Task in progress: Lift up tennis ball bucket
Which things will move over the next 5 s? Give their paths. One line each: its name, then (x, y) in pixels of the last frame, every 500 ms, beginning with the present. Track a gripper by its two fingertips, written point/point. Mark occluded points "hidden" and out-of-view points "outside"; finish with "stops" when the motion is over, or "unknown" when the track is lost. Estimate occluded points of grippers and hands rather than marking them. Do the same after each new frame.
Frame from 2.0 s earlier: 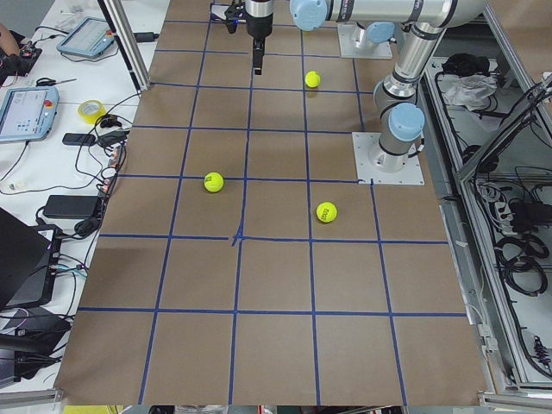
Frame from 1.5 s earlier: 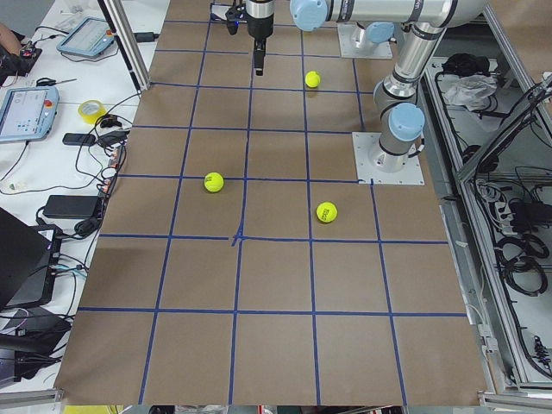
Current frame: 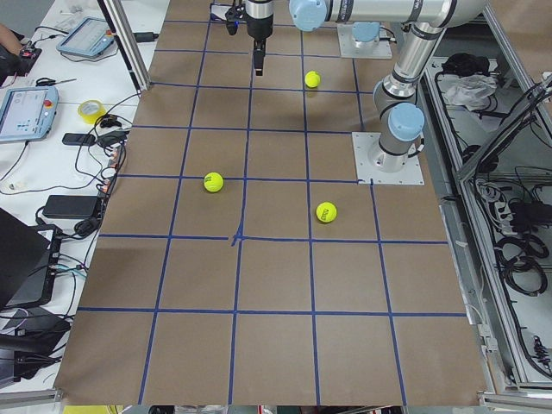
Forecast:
white and blue tennis ball can: (224, 13) (224, 13) (224, 13) (224, 13) (224, 13) (224, 12) (222, 15) (218, 22) (222, 37) (229, 58) (236, 76)
robot's left gripper: (260, 76)/(261, 58) (260, 76)/(261, 57) (260, 76)/(261, 57) (260, 76)/(261, 57) (260, 76)/(261, 57) (260, 76)/(261, 57) (260, 76)/(262, 58) (260, 76)/(262, 58) (260, 77)/(261, 58) (258, 80)/(259, 62) (258, 91)/(256, 72)
robot's right gripper: outside (225, 5)/outside (227, 12)/(230, 2) (232, 20)/(234, 9) (232, 21)/(235, 12) (233, 21)/(235, 13) (233, 15)/(233, 9) (230, 25)/(227, 20) (232, 43)/(225, 39) (240, 64)/(229, 61) (247, 79)/(234, 77)

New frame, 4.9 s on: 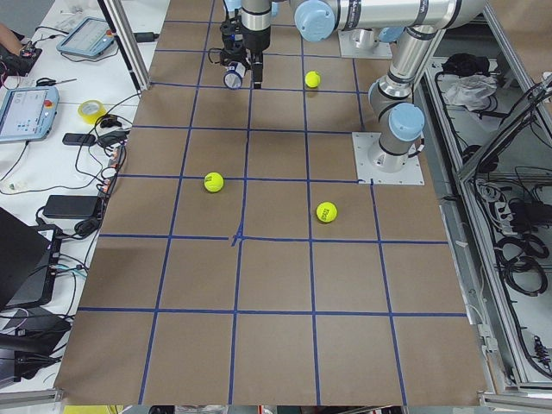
white and blue tennis ball can: (235, 74) (239, 82) (244, 90) (246, 94) (247, 95) (253, 94) (261, 92) stops
robot's left gripper: (258, 90)/(256, 70) (258, 93)/(256, 73) (258, 93)/(256, 74) (258, 93)/(256, 74) (258, 93)/(256, 74) (257, 93)/(255, 74) (253, 93)/(252, 72) (254, 88)/(252, 64) (258, 84)/(256, 60) (260, 97)/(258, 75) (260, 103)/(258, 81)
robot's right gripper: (245, 76)/(233, 74) (252, 87)/(239, 86) (254, 90)/(240, 90) (259, 92)/(240, 92) (259, 91)/(240, 90) (256, 69)/(236, 66) (255, 25)/(235, 19) (254, 4)/outside outside outside outside

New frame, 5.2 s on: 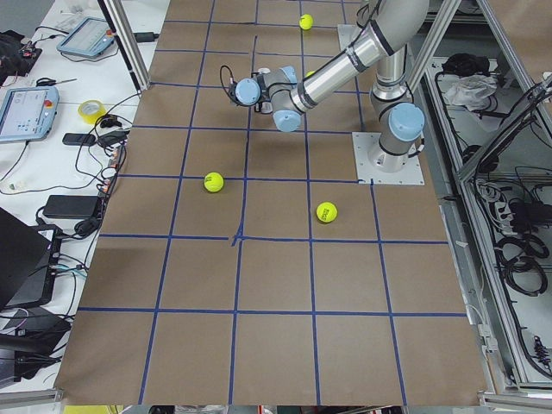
white and blue tennis ball can: (264, 91) (264, 91) (265, 91) (255, 86) (243, 81) (231, 84) (219, 88) (213, 90) (214, 92) (215, 93) (220, 92)
robot's left gripper: (261, 104)/(259, 82) (267, 105)/(265, 84) (271, 104)/(269, 84) (268, 97)/(267, 91) (243, 82)/(243, 81) (222, 68)/(222, 68) (212, 73)/(212, 73) (212, 77)/(212, 77) (212, 76)/(212, 76) (213, 78)/(213, 76) (215, 76)/(216, 62)

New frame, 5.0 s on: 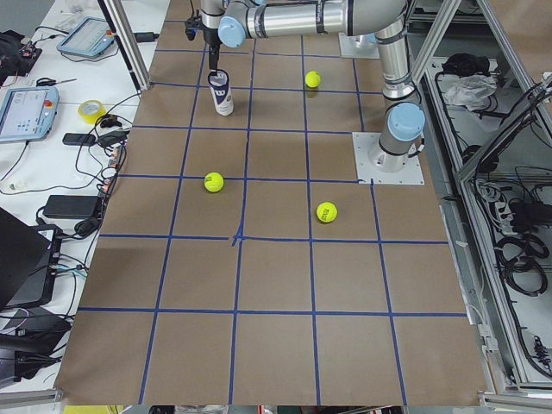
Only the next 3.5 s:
robot's left gripper: (215, 75)/(216, 61) (215, 66)/(216, 50) (214, 66)/(215, 50) (214, 62)/(215, 46) (219, 70)/(222, 52) (235, 78)/(236, 61) (247, 80)/(249, 62) (251, 80)/(253, 61)

